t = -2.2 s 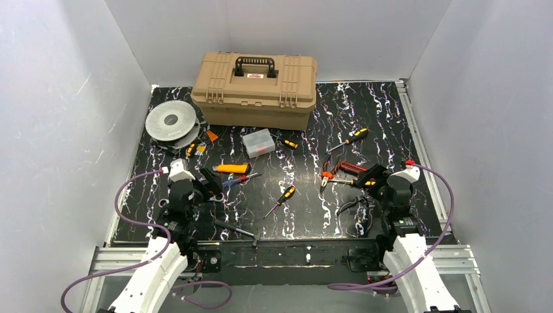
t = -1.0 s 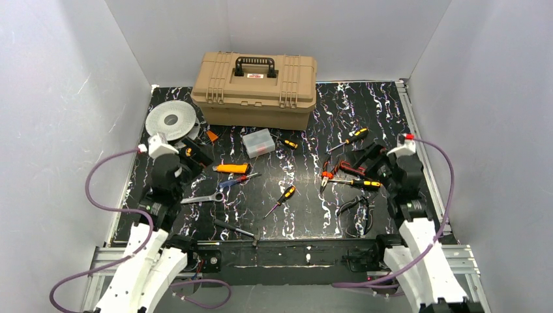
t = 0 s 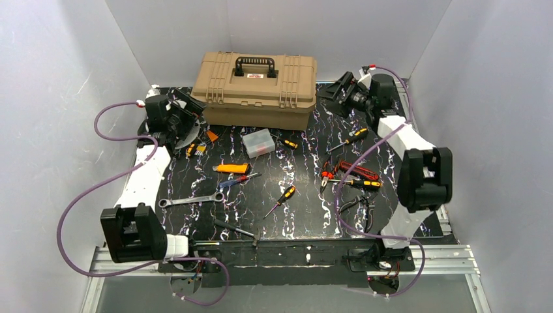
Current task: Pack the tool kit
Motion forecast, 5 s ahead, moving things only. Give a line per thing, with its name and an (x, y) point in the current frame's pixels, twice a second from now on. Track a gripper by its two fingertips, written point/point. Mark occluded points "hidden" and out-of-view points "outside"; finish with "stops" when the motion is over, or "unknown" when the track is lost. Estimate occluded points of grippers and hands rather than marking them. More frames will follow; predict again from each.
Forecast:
tan plastic toolbox: (255, 91) (256, 91) (257, 92) (267, 97) (276, 103) (286, 108) (294, 111) (300, 113) (302, 113) (299, 113) (290, 113)
black and yellow screwdriver: (349, 140) (349, 140) (349, 140) hidden hidden hidden hidden hidden hidden (356, 149) (356, 149)
small clear plastic case: (258, 143) (258, 143) (258, 143) (256, 146) (253, 150) (250, 153) (250, 153) (250, 153) (250, 153) (250, 153) (244, 152)
small yellow and black screwdriver: (286, 142) (286, 142) (286, 142) (281, 148) (277, 155) (273, 162) (279, 161) (283, 161) (283, 161) (278, 161) (262, 160)
robot's left gripper: (194, 123)/(207, 104) (197, 115)/(206, 95) (204, 104)/(210, 87) (205, 98)/(210, 83) (219, 89)/(225, 75) (242, 86)/(251, 73) (258, 99)/(272, 87) (245, 119)/(262, 107) (267, 131)/(282, 120) (270, 121)/(280, 111) (249, 110)/(256, 100)
robot's right gripper: (317, 92)/(325, 106) (307, 80)/(316, 93) (303, 87)/(310, 99) (293, 111)/(303, 122) (285, 126)/(298, 137) (294, 140)/(310, 151) (317, 152)/(337, 160) (339, 122)/(359, 132) (340, 110)/(357, 120) (336, 116)/(351, 124) (306, 132)/(321, 138)

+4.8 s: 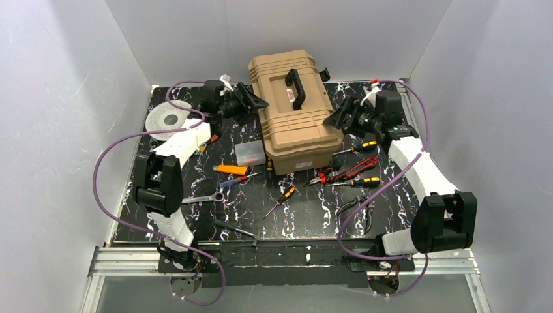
tan plastic toolbox: (295, 112) (283, 113) (289, 115) (289, 115) (289, 115) (286, 116) (287, 122) (287, 122) (287, 122) (297, 120) (300, 120)
small clear plastic case: (250, 153) (235, 151) (234, 150) (234, 150) (234, 150) (234, 150) (231, 150) (231, 150) (231, 150) hidden (228, 148)
small yellow and black screwdriver: (270, 161) (251, 160) (251, 160) (251, 160) (251, 160) (250, 160) hidden hidden hidden (245, 157) (245, 157)
blue and red screwdriver: (239, 180) (225, 184) stops
robot's left gripper: (260, 114)/(268, 105) (250, 109)/(258, 100) (253, 125)/(268, 116) (243, 120)/(263, 113) (254, 124)/(277, 123) (227, 140)/(248, 131) (228, 137)/(248, 129) (241, 171)/(258, 160) (251, 163)/(265, 151) (252, 156)/(264, 147) (246, 144)/(259, 135)
robot's right gripper: (323, 121)/(339, 128) (306, 133)/(322, 139) (311, 152)/(328, 156) (323, 140)/(341, 147) (321, 126)/(336, 136) (309, 133)/(320, 141) (317, 134)/(329, 143) (325, 116)/(332, 129) (323, 108)/(325, 118) (324, 115)/(324, 117) (327, 125)/(328, 136)

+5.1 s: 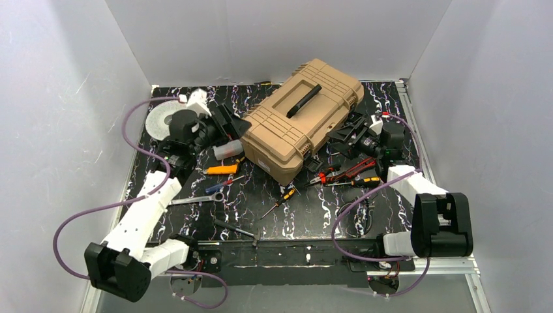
tan plastic toolbox: (300, 120) (300, 120) (300, 120) (300, 120) (300, 120) (298, 119) (295, 117) (291, 112) (288, 106) (286, 102) (283, 100)
robot's left gripper: (233, 129)/(251, 124) (261, 101)/(281, 106) (288, 100)/(306, 110) (296, 103)/(299, 105) (292, 99)/(296, 100) (285, 92)/(288, 91) (277, 89)/(286, 87) (220, 65)/(244, 71) (213, 85)/(238, 98) (218, 90)/(243, 98) (197, 92)/(221, 88)
robot's right gripper: (328, 133)/(332, 144) (336, 134)/(344, 144) (345, 134)/(357, 144) (345, 134)/(356, 144) (341, 124)/(351, 133) (330, 117)/(330, 117) (314, 110)/(314, 110) (293, 90)/(293, 90) (269, 69)/(269, 69) (265, 71)/(265, 71) (284, 86)/(294, 92)

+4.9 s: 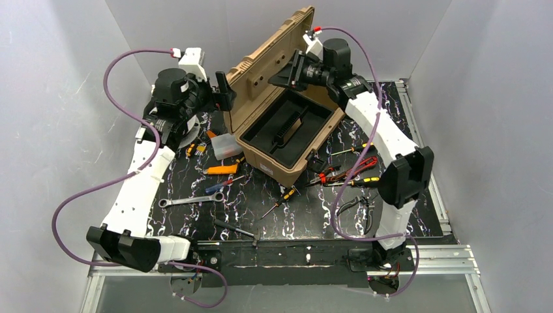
tan plastic toolbox: (285, 100) (278, 98) (274, 97) (275, 97) (279, 98) (275, 95) (270, 92) (273, 92) (280, 91) stops
robot's left gripper: (209, 90)/(234, 92) (193, 97)/(214, 88) (189, 100)/(211, 94) (175, 138)/(199, 128) (186, 150)/(205, 135) (198, 156)/(215, 140) (229, 166)/(241, 154) (240, 161)/(251, 148) (236, 150)/(248, 137) (215, 149)/(234, 140) (204, 155)/(226, 151)
robot's right gripper: (269, 79)/(274, 82) (306, 97)/(322, 105) (316, 113)/(335, 121) (315, 123)/(334, 130) (318, 130)/(326, 136) (314, 119)/(319, 125) (309, 115)/(315, 121) (311, 118)/(316, 123) (310, 126)/(324, 136) (359, 139)/(372, 153) (380, 145)/(387, 161)

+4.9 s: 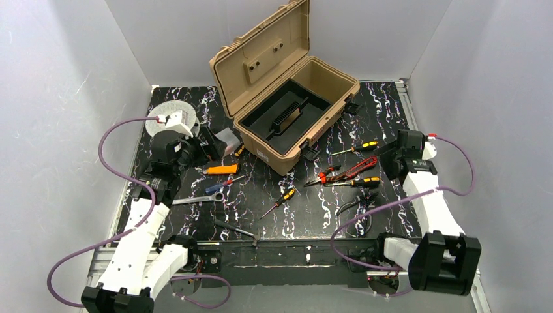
black and yellow screwdriver: (356, 149) (356, 149) (356, 149) (361, 151) (374, 120) (366, 74) (352, 58) (338, 76) (324, 95) hidden hidden
robot's left gripper: (204, 148)/(226, 144) (203, 157)/(226, 153) (202, 157)/(225, 154) (203, 157)/(226, 155) (203, 157)/(226, 155) (204, 157)/(227, 155) (204, 157)/(227, 155) (204, 158)/(227, 156) (204, 157)/(227, 155) (204, 157)/(227, 155) (219, 158)/(240, 160)
robot's right gripper: (377, 153)/(385, 168) (377, 139)/(383, 154) (370, 140)/(376, 152) (378, 142)/(381, 147) (391, 100)/(397, 105) (370, 56)/(378, 59) (356, 41)/(363, 43) (340, 71)/(345, 74) (325, 77)/(337, 91) (350, 91)/(366, 107) (373, 168)/(383, 184)

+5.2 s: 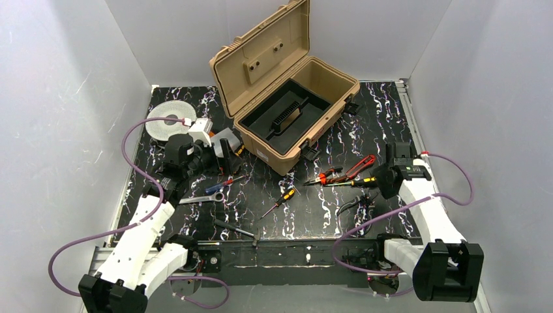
black and yellow screwdriver: (354, 182) (354, 182) (365, 159) (379, 128) (390, 99) (365, 89) (340, 80) (320, 73) hidden hidden hidden
robot's left gripper: (221, 157)/(242, 160) (223, 155)/(243, 159) (223, 155)/(243, 159) (223, 155)/(243, 159) (224, 156)/(244, 160) (225, 156)/(245, 162) (225, 156)/(245, 162) (225, 156)/(245, 162) (224, 156)/(244, 162) (224, 156)/(245, 162) (234, 164)/(255, 169)
robot's right gripper: (374, 177)/(382, 192) (372, 176)/(376, 188) (375, 176)/(377, 183) (396, 137)/(400, 144) (409, 73)/(414, 79) (364, 38)/(372, 41) (339, 50)/(345, 53) (318, 68)/(322, 72) (317, 69)/(328, 83) (342, 92)/(354, 108) (348, 167)/(359, 183)

